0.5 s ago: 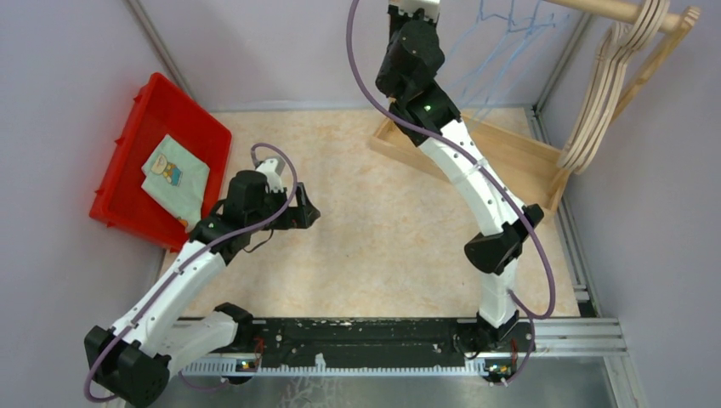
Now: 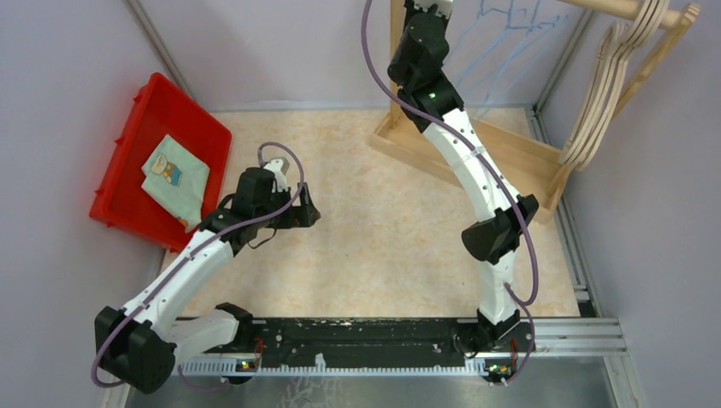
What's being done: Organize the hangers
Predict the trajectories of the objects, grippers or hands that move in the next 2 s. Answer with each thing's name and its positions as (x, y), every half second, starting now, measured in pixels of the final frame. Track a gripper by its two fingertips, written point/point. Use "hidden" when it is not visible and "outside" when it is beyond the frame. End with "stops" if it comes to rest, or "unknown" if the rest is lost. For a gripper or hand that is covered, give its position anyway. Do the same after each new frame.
blue wire hanger: hidden hidden (408, 41) (426, 41) (442, 51)
blue wire hanger: (478, 38) (475, 38) (481, 46) (477, 56) (470, 61)
blue wire hanger: (500, 52) (498, 52) (502, 54) (502, 63) (506, 68)
blue wire hanger: (518, 56) (522, 56) (525, 54) (520, 64) (525, 71)
robot's right gripper: (438, 5)/(438, 6) (434, 41)/(435, 41) (427, 36)/(453, 42) (374, 103)/(413, 98) (388, 179)/(425, 172)

